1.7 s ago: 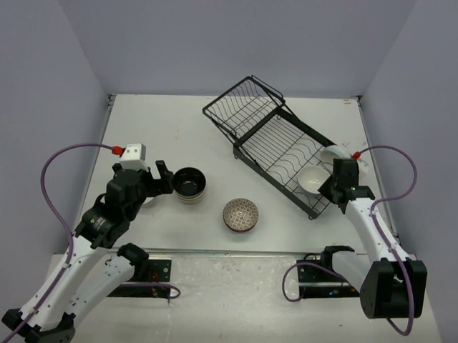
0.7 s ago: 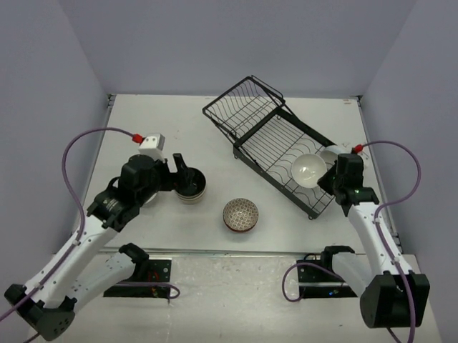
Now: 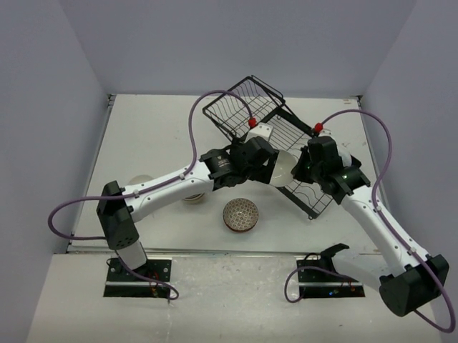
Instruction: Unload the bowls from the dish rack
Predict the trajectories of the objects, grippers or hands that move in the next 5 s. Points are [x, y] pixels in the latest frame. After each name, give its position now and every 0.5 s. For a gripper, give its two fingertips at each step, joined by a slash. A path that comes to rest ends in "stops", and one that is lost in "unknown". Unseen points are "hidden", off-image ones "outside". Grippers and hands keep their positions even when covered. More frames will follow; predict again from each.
white bowl: [281, 168] [268, 172] [203, 157] [150, 167] [141, 180] [142, 184] [144, 186] stops
robot's left gripper: [242, 162]/[266, 171] [251, 167]/[252, 167] [188, 157]/[188, 156] [129, 180]/[130, 180] [128, 193]/[129, 193] [128, 196]/[129, 196] [126, 196]/[130, 191] [130, 194]/[132, 192] [133, 196]/[134, 194] [124, 199]/[141, 181] [137, 159]/[158, 149]
robot's right gripper: [293, 171]/[294, 171] [285, 176]/[285, 176] [276, 168]/[299, 172] [277, 170]/[301, 173] [279, 173]/[302, 175] [279, 175]/[302, 176] [280, 175]/[302, 175] [280, 174]/[302, 175] [280, 175]/[302, 175] [279, 175]/[302, 175] [292, 169]/[318, 173]

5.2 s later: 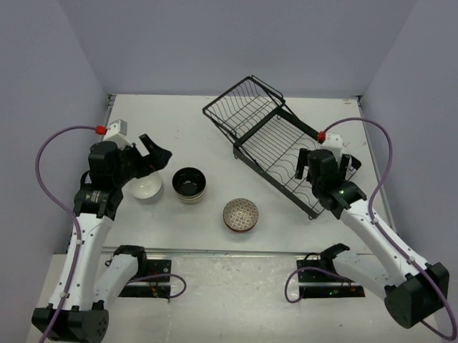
white bowl: [336, 158] [336, 158] [336, 158] [336, 158] [336, 158] hidden hidden hidden [329, 153] hidden [326, 156]
robot's left gripper: [149, 161]/[170, 153] [167, 172]/[190, 172] stops
robot's right gripper: [304, 166]/[332, 170] [328, 166]/[353, 163] [338, 154]/[360, 149] [332, 154]/[351, 146] [343, 152]/[345, 150] [344, 151]/[345, 150] [342, 155]/[343, 155] [342, 159]/[343, 159] [343, 158]/[344, 158] [341, 161]/[343, 161] [337, 151]/[338, 151]

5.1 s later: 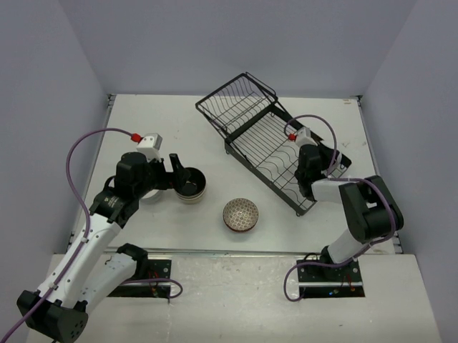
robot's left gripper: [165, 171]/[189, 173] [165, 171]/[189, 172] [165, 171]/[189, 173] [165, 172]/[189, 173] [165, 172]/[189, 173] [165, 172]/[189, 173] [166, 172]/[189, 173] [166, 172]/[189, 173] [166, 172]/[189, 173] [181, 171]/[203, 171] [268, 166]/[290, 166]
robot's right gripper: [337, 150]/[338, 150] [335, 147]/[336, 147] [333, 147]/[333, 146] [335, 145]/[335, 144] [342, 154]/[343, 154] [334, 161]/[342, 162] [339, 152]/[343, 152] [341, 154]/[342, 154] [339, 151]/[342, 152] [334, 138]/[355, 147] [334, 146]/[357, 159]

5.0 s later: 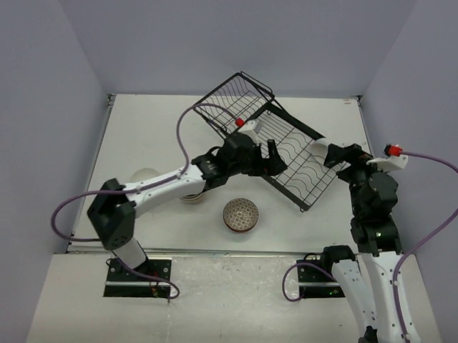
white bowl: [326, 151] [326, 151] [326, 151] [326, 151] [326, 151] [327, 151] [328, 151] [329, 151] [333, 150] [324, 144] [284, 133]
robot's left gripper: [263, 166]/[285, 166] [303, 161]/[319, 149] [316, 155]/[326, 140] [322, 142]/[326, 132] [324, 142]/[325, 140] [329, 144]/[329, 144] [331, 145]/[331, 145] [333, 147]/[333, 147] [337, 148]/[337, 148] [339, 145]/[339, 145] [322, 123]/[322, 123]
robot's right gripper: [333, 145]/[356, 157] [341, 163]/[362, 172] [337, 168]/[357, 174] [335, 171]/[357, 176] [337, 174]/[359, 178] [338, 175]/[360, 179] [339, 175]/[361, 179] [338, 175]/[361, 179] [337, 175]/[361, 179] [337, 175]/[361, 179] [341, 175]/[365, 179]

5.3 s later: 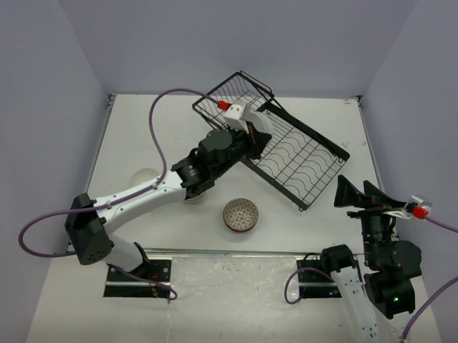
white bowl: [257, 126] [191, 149] [144, 168] [146, 175] [147, 179] stops
robot's left gripper: [270, 134]/[270, 134] [199, 152]/[199, 152] [150, 162]/[150, 162] [157, 169]/[157, 169] [157, 173]/[157, 173] [158, 177]/[158, 177] [155, 176]/[161, 175] [119, 157]/[148, 146] [76, 177]/[109, 163] [77, 186]/[111, 176] [88, 183]/[120, 173]
robot's right gripper: [342, 175]/[366, 180] [340, 174]/[364, 180] [337, 174]/[359, 179] [334, 174]/[356, 179] [332, 174]/[355, 179] [331, 174]/[353, 179] [329, 174]/[352, 178] [321, 165]/[346, 168] [331, 167]/[360, 173] [337, 174]/[367, 179] [338, 173]/[369, 178]

